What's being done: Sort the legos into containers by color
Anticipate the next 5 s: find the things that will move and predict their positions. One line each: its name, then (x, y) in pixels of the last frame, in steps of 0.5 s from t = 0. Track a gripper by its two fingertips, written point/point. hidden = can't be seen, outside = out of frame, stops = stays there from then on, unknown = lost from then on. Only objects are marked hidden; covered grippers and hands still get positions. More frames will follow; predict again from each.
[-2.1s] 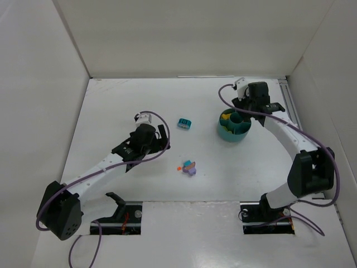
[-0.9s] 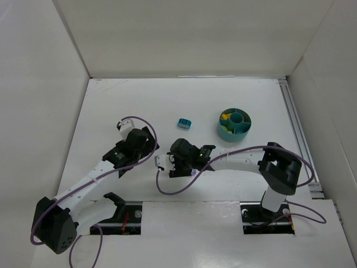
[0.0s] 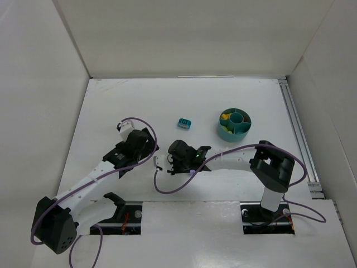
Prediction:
robot's left gripper: (137, 153)/(155, 144) (137, 153)/(155, 144) (137, 153)/(155, 144) (137, 153)/(155, 144) (137, 153)/(155, 144) (137, 153)/(154, 144) (139, 149)/(157, 141) (147, 137)/(166, 130) (151, 137)/(169, 132) (171, 145)/(190, 147) (178, 152)/(196, 154)
robot's right gripper: (178, 168)/(177, 166) (174, 158)/(174, 155) (178, 171)/(178, 162) (178, 168)/(178, 162) (178, 166)/(179, 165) (179, 150)/(179, 149) (239, 109)/(240, 108) (246, 115)/(247, 114) (241, 116)/(249, 111) (245, 119)/(262, 110) (247, 130)/(264, 121)

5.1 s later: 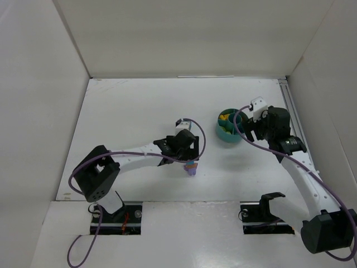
small teal lego: (190, 162) hidden hidden hidden (184, 121) (183, 121) (181, 120) (180, 119) (203, 108) hidden hidden
purple lego with orange pattern: (191, 166) (191, 166) hidden (190, 140) (187, 130) (185, 126) (185, 124) (190, 131) (235, 130) hidden hidden
light purple lego: (192, 171) (192, 171) (192, 164) (191, 145) (189, 135) (187, 132) (185, 131) (194, 135) hidden hidden hidden
robot's left gripper: (179, 154)/(197, 155) (185, 159)/(195, 159) (189, 160)/(195, 160) (181, 134)/(186, 132) (176, 123)/(180, 120) (173, 121)/(177, 118) (173, 120)/(177, 118) (173, 120)/(177, 118) (189, 107)/(194, 106) (229, 106)/(234, 108) (233, 108)/(238, 111)
robot's right gripper: (247, 130)/(264, 121) (247, 132)/(264, 123) (245, 133)/(262, 123) (217, 139)/(228, 122) (190, 141)/(197, 119) (180, 130)/(190, 112) (177, 127)/(181, 117) (186, 128)/(188, 121) (234, 123)/(240, 119) (267, 129)/(275, 128) (269, 131)/(278, 130)

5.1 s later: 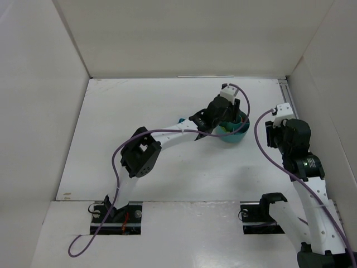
purple lego with orange pattern: hidden hidden (235, 126) (233, 128) (231, 132) (227, 133) (228, 133) (226, 134) (223, 133) stops
light purple lego: hidden hidden (239, 128) (238, 125) (236, 129) (233, 131) (234, 131) (230, 133) (228, 134) stops
robot's left gripper: (232, 108)/(239, 111) (227, 113)/(239, 118) (223, 121)/(231, 139) (227, 128)/(228, 146) (230, 132)/(229, 147) (233, 130)/(232, 141) (234, 134)/(234, 141) (231, 136)/(231, 142) (223, 132)/(223, 138) stops
robot's right gripper: (269, 131)/(278, 130) (266, 130)/(275, 128) (234, 118)/(239, 114) (231, 126)/(235, 119) (230, 130)/(233, 123) (227, 132)/(230, 126) (227, 133)/(229, 126) (225, 136)/(231, 120) (227, 140)/(232, 120) (226, 138)/(230, 121) (225, 137)/(228, 122)

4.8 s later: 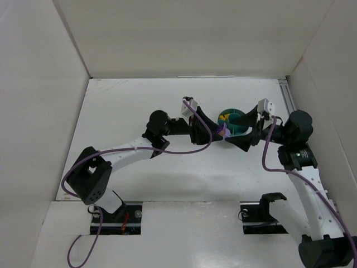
purple lego with orange pattern: (222, 131) (222, 129) (206, 118) (195, 109) (190, 111) (186, 115) (188, 120) (191, 127) hidden hidden hidden
light purple lego: (227, 133) (227, 131) (229, 133) (245, 127) hidden hidden hidden hidden (238, 133) stops
robot's left gripper: (223, 130)/(223, 136) (224, 129)/(224, 135) (211, 121)/(211, 126) (195, 109)/(199, 112) (184, 117)/(188, 119) (184, 119)/(189, 120) (185, 121)/(189, 123) (188, 128)/(192, 132) (198, 136)/(201, 141) (197, 134)/(201, 138) (197, 132)/(201, 136)
robot's right gripper: (225, 137)/(229, 121) (225, 135)/(227, 127) (228, 136)/(230, 129) (246, 124)/(252, 119) (246, 122)/(252, 118) (240, 123)/(246, 119) (238, 127)/(248, 121) (229, 127)/(240, 117) (209, 135)/(215, 125) (202, 131)/(209, 125) (198, 133)/(203, 130)

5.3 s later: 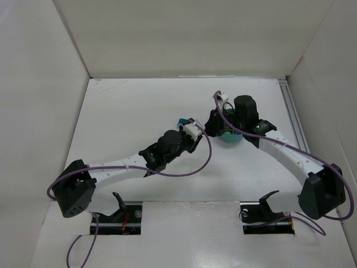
purple lego with orange pattern: hidden (208, 125) (243, 118) hidden hidden hidden (240, 130) stops
large rounded teal lego: (185, 123) hidden (185, 123) (185, 123) (185, 123) (185, 123) (185, 123) hidden hidden (202, 129) (211, 140)
robot's left gripper: (197, 131)/(201, 135) (188, 124)/(205, 138) (167, 121)/(184, 124) (170, 122)/(186, 124) (170, 121)/(187, 122) (170, 119)/(187, 119) (174, 118)/(191, 121) (179, 123)/(189, 125) (181, 128)/(190, 134) (204, 128)/(209, 140) (207, 131)/(213, 143)
robot's right gripper: (198, 131)/(200, 130) (207, 122)/(209, 120) (248, 116)/(252, 115) (249, 125)/(253, 124) (244, 124)/(247, 123) (238, 125)/(251, 123) (249, 121)/(264, 120) (251, 125)/(266, 123) (243, 129)/(258, 125) (215, 132)/(222, 123) (205, 131)/(213, 122)

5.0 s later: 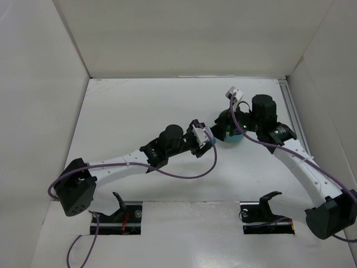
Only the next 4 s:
large rounded teal lego: (211, 140) hidden hidden (218, 118) (234, 111) (235, 108) (235, 111) (234, 116) (234, 118)
robot's left gripper: (207, 131)/(213, 143) (205, 126)/(212, 138) (203, 124)/(212, 139) (195, 119)/(210, 136) (183, 119)/(196, 130) (184, 121)/(196, 132) (182, 122)/(194, 131) (181, 122)/(194, 131) (166, 121)/(182, 124)
robot's right gripper: (206, 131)/(214, 121) (202, 136)/(208, 128) (201, 133)/(206, 128) (216, 119)/(222, 114) (233, 113)/(241, 108) (231, 110)/(240, 105) (231, 113)/(239, 109) (230, 116)/(241, 109) (246, 110)/(266, 104)

